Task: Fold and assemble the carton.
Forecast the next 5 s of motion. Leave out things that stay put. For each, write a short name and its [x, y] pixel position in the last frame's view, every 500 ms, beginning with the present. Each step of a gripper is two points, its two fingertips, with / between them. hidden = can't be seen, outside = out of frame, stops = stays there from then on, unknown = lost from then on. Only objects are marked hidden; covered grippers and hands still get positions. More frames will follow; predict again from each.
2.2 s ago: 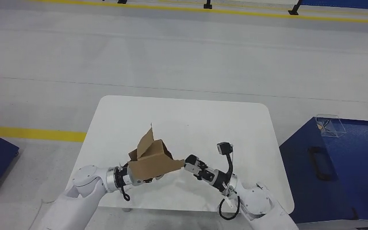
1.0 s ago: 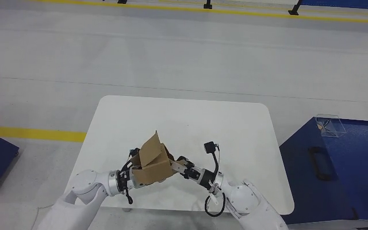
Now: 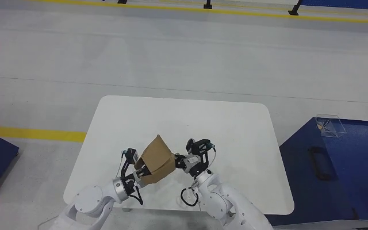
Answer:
robot's left gripper: [169, 164]/[169, 164] [169, 162]/[169, 162] [167, 161]/[167, 161] [170, 165]/[169, 164] [172, 168]/[172, 167] stops
robot's right gripper: [164, 151]/[189, 141] [169, 146]/[194, 138] [175, 154]/[194, 151] [173, 155]/[186, 151] [172, 155]/[186, 149] [171, 156]/[186, 150] [170, 155]/[184, 149] [170, 154]/[186, 149] [180, 151]/[194, 148] [174, 156]/[187, 152] [177, 153]/[188, 150]

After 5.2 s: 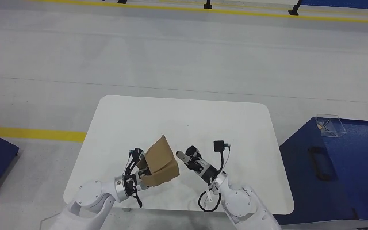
brown cardboard carton: [159, 163] [166, 157] [168, 160] [169, 165] [170, 170] [170, 170] [170, 170] [170, 170] [170, 170] [171, 170] [169, 168]
robot's left gripper: [174, 168]/[174, 167] [175, 162]/[175, 161] [181, 170]/[181, 170] [175, 178]/[172, 173] [187, 185]/[171, 154] [173, 193]/[170, 155] [154, 194]/[163, 159] [131, 189]/[157, 170] [137, 184]/[166, 171] [142, 181]/[171, 169] [142, 184]/[169, 165]
robot's right gripper: [178, 153]/[188, 150] [220, 129]/[215, 141] [219, 132]/[212, 145] [213, 132]/[207, 146] [207, 129]/[203, 144] [204, 130]/[200, 145] [191, 141]/[203, 151] [177, 166]/[201, 169] [176, 165]/[200, 172] [181, 161]/[205, 168] [185, 177]/[211, 180]

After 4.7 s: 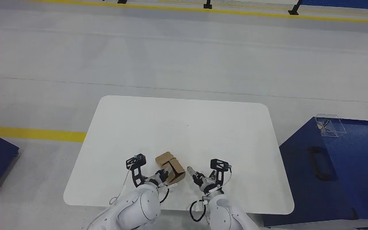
brown cardboard carton: [171, 169] [167, 167] [163, 163] [162, 163] [163, 163] [164, 163] [164, 163] [163, 163] [161, 160] [158, 159] [155, 159]
robot's left gripper: [143, 180]/[171, 166] [142, 184]/[168, 165] [142, 184]/[168, 165] [151, 177]/[161, 156] [149, 176]/[152, 154] [148, 175]/[146, 156] [148, 169]/[147, 156] [146, 165]/[143, 154] [144, 160]/[138, 152] [140, 159]/[133, 151] [138, 159]/[129, 153]
robot's right gripper: [187, 167]/[212, 174] [181, 173]/[207, 176] [178, 158]/[203, 163] stops

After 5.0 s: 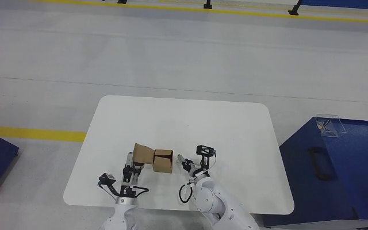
brown cardboard carton: [155, 159] [164, 161] [168, 161] stops
robot's left gripper: [138, 159]/[129, 153] [149, 157]/[144, 151] [154, 161]/[155, 154] [147, 162]/[144, 154] [148, 169]/[164, 152] [156, 168]/[166, 154] [158, 168]/[167, 156] [159, 169]/[168, 157] stops
robot's right gripper: [178, 155]/[202, 161] [178, 155]/[202, 161] [178, 155]/[202, 161] [187, 147]/[208, 157] [185, 148]/[207, 157] [177, 148]/[201, 156] [172, 152]/[197, 158] [173, 152]/[197, 159] [176, 151]/[200, 159] [175, 152]/[199, 159] [173, 153]/[197, 160]

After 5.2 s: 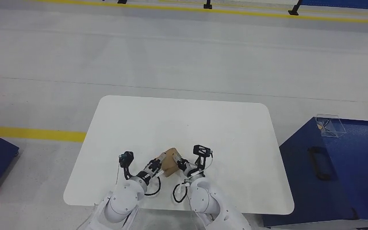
robot's left gripper: [154, 167]/[165, 153] [155, 169]/[167, 156] [156, 170]/[168, 156] [157, 169]/[167, 156] [156, 170]/[167, 157] [156, 170]/[167, 157] [154, 171]/[166, 157] [147, 169]/[159, 151] [146, 166]/[159, 151] [135, 155]/[158, 151] [143, 155]/[168, 159]
robot's right gripper: [173, 154]/[197, 161] [183, 147]/[206, 156] [175, 150]/[199, 157] [173, 151]/[198, 158] [174, 152]/[198, 159] [172, 152]/[197, 159] [173, 151]/[197, 158] [171, 153]/[195, 159] [173, 150]/[197, 157] [183, 146]/[206, 155] [182, 149]/[205, 158]

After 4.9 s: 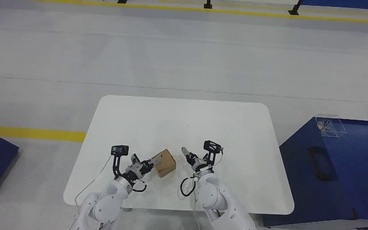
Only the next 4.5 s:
brown cardboard carton: [164, 163] [164, 163] [164, 163] [164, 163] [169, 164] [172, 166] [175, 169] [177, 172] stops
robot's left gripper: [140, 157]/[162, 156] [138, 153]/[158, 180] [149, 151]/[165, 177] [152, 152]/[167, 177] [161, 158]/[169, 170] [161, 161]/[166, 159] [153, 166]/[164, 161] [150, 152]/[174, 165] [178, 166]/[178, 166] [180, 166]/[180, 166]
robot's right gripper: [182, 148]/[205, 157] [187, 148]/[210, 158] [187, 149]/[210, 158] [187, 149]/[210, 158] [187, 149]/[210, 158] [187, 149]/[210, 158] [187, 149]/[210, 158] [193, 147]/[215, 158] [196, 146]/[217, 158] [196, 146]/[217, 158]

